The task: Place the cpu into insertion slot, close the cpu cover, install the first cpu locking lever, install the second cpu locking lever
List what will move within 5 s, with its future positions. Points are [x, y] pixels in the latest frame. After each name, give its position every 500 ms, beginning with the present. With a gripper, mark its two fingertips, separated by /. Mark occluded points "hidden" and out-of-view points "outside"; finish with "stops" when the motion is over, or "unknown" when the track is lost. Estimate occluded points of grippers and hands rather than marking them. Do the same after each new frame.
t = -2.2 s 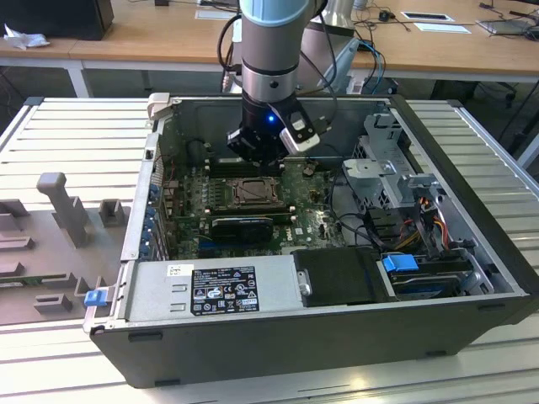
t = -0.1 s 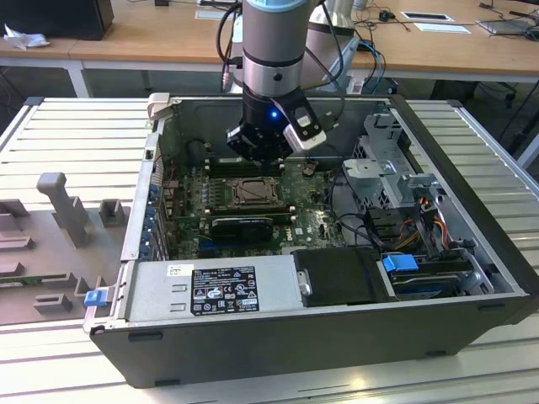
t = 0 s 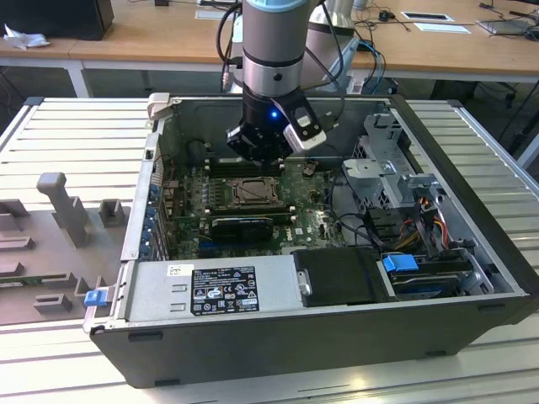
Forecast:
gripper: [265, 176]/[265, 176] [265, 179]/[265, 179] [265, 177]/[265, 177] [264, 178]/[264, 178] [264, 179]/[263, 179] [262, 181]/[262, 181] [261, 187]/[261, 187] [262, 190]/[261, 190] [262, 194]/[262, 194] [262, 198]/[262, 198] [256, 195]/[255, 195]

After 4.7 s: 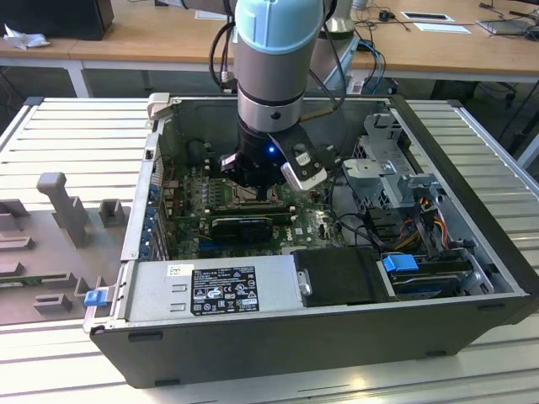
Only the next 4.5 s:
gripper: [261, 197]/[260, 197] [253, 195]/[252, 195] [245, 197]/[245, 197] [240, 202]/[240, 202] [236, 204]/[235, 204] [236, 207]/[235, 207] [234, 206]/[233, 206] stops

